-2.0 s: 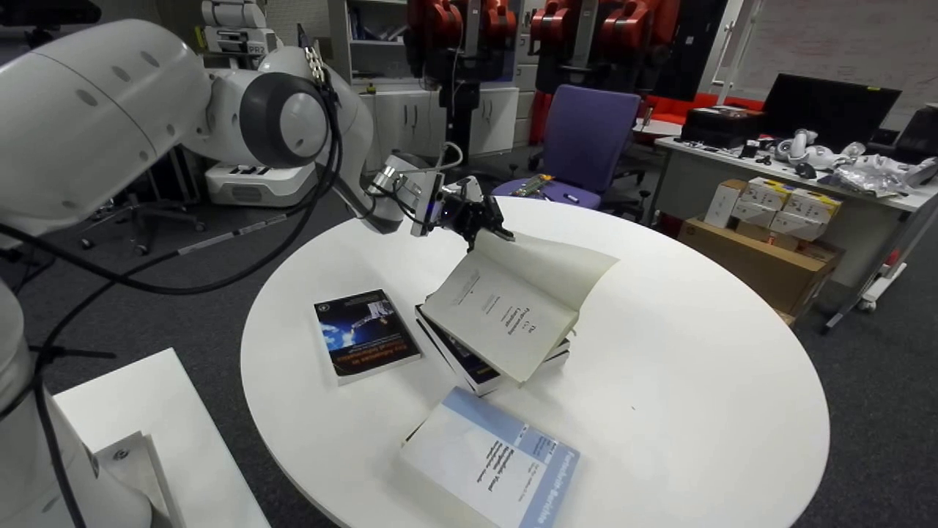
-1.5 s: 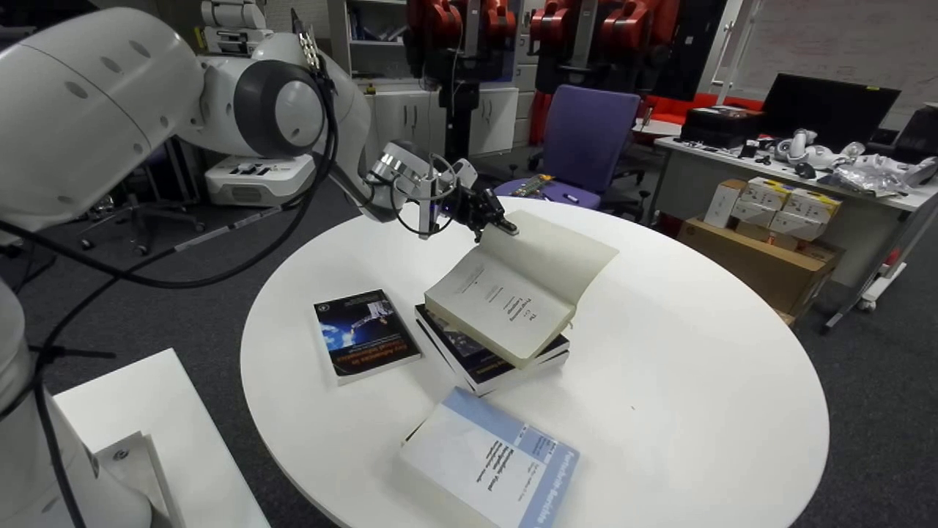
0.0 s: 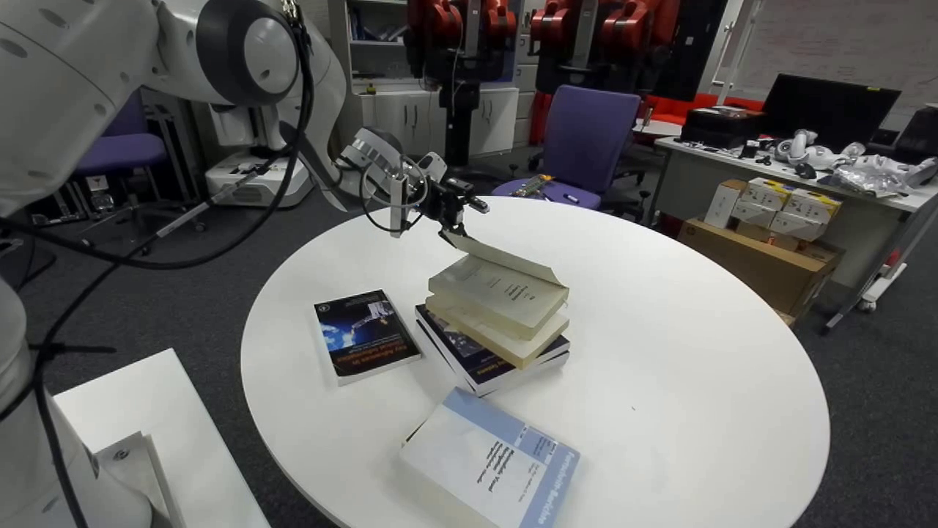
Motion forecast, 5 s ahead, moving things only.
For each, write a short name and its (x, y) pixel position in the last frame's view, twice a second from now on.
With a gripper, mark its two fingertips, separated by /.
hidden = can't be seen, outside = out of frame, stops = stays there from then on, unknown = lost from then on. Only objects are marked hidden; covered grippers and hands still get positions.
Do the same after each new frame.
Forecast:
gripper: (489, 211)/(481, 244) (492, 230)/(482, 265) (489, 245)/(475, 276) (494, 259)/(474, 273) (505, 254)/(481, 252) (513, 250)/(484, 237) (508, 268)/(476, 249) (523, 284)/(486, 266) (543, 267)/(503, 259) stops

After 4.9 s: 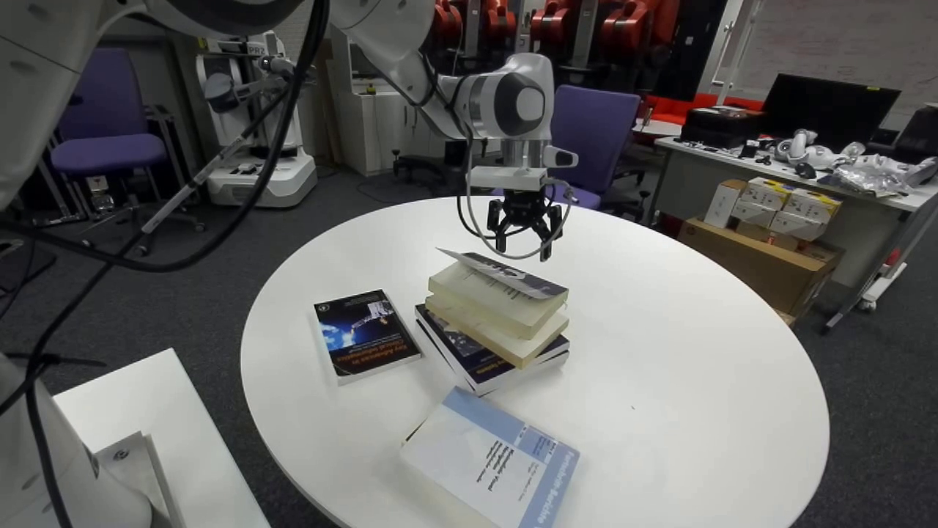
gripper: (544, 261)/(505, 254) (561, 274)/(524, 267) (576, 282)/(539, 274) (574, 288)/(539, 279) (568, 291)/(533, 280) (570, 297)/(534, 286) (568, 307)/(531, 296) (572, 307)/(534, 292) (573, 310)/(534, 290) (571, 309)/(531, 290) (581, 296)/(539, 283)

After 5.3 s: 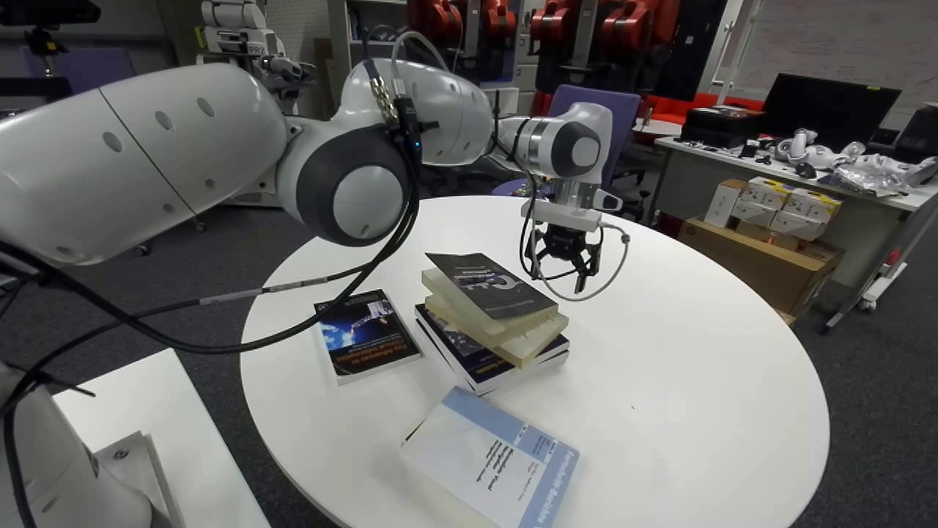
gripper: (577, 294)/(537, 282) (573, 313)/(534, 299) (556, 322)/(520, 303) (566, 327)/(530, 309) (568, 329)/(532, 312) (568, 330)/(533, 312) (574, 329)/(539, 311) (557, 323)/(524, 303) (547, 324)/(516, 301) (553, 327)/(520, 306) (577, 302)/(540, 291)

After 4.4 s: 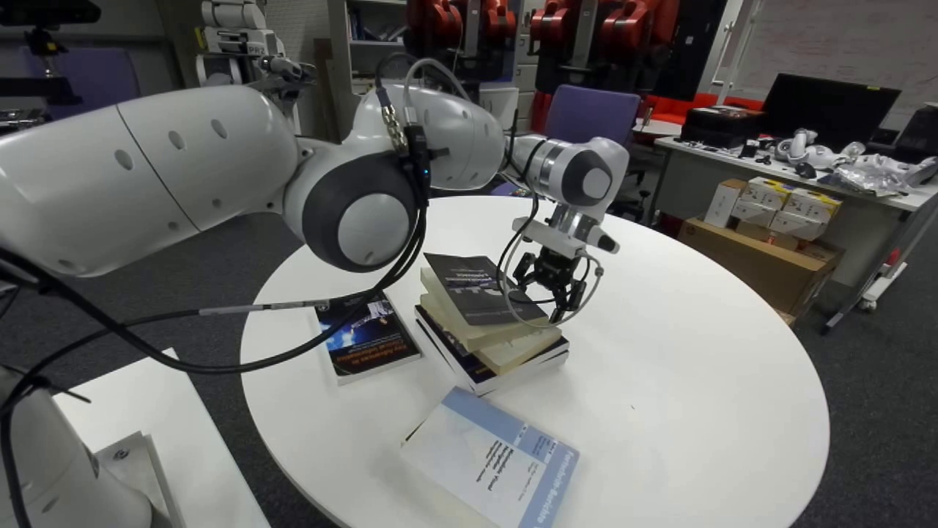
gripper: (550, 327)/(518, 305) (576, 310)/(539, 297) (566, 262)/(530, 256) (531, 236)/(497, 231) (512, 232)/(476, 229) (509, 233)/(473, 230) (480, 250)/(447, 247) (458, 266)/(424, 262) (461, 272)/(427, 266) (464, 283)/(429, 278) (470, 283)/(435, 279)

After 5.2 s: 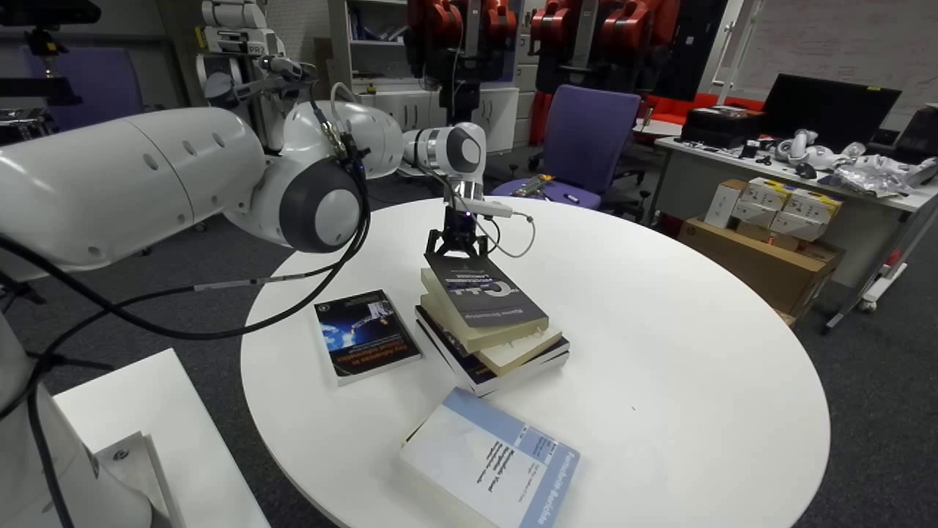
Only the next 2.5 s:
gripper: (473, 279)/(439, 277) (482, 279)/(454, 284) (481, 279)/(453, 284) (473, 255)/(449, 266) (453, 242)/(433, 255) (448, 242)/(430, 255)

